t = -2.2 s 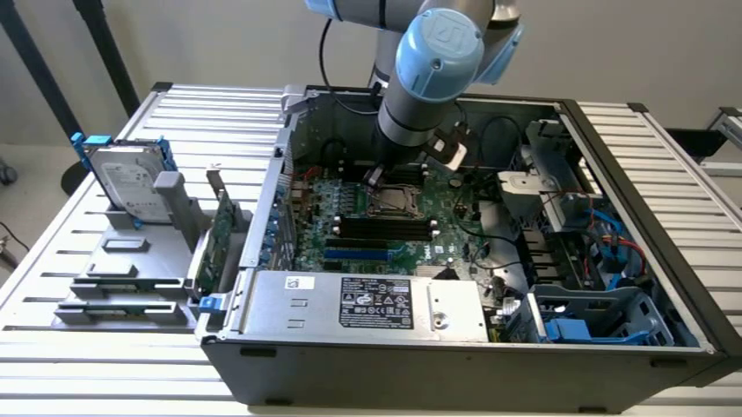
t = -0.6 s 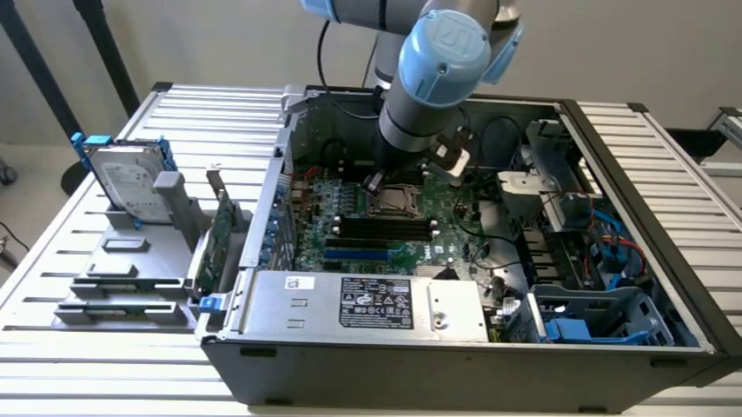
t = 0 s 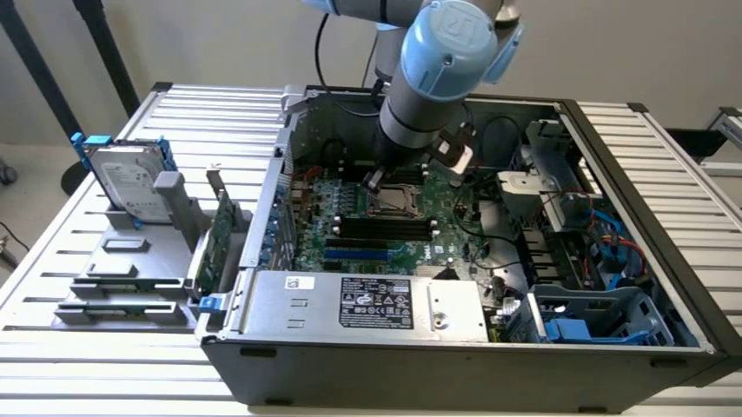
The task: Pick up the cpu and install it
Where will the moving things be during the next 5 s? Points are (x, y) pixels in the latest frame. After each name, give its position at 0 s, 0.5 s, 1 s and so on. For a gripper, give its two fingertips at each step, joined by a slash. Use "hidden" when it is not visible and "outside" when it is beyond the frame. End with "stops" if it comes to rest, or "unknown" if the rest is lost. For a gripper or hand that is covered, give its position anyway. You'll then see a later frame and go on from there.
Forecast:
gripper: (382, 181)/(382, 181) (382, 185)/(382, 184) (382, 188)/(382, 187) (382, 190)/(382, 189) (382, 192)/(382, 192) (379, 195)/(380, 194) (375, 196)/(375, 195) (370, 198)/(370, 198) stops

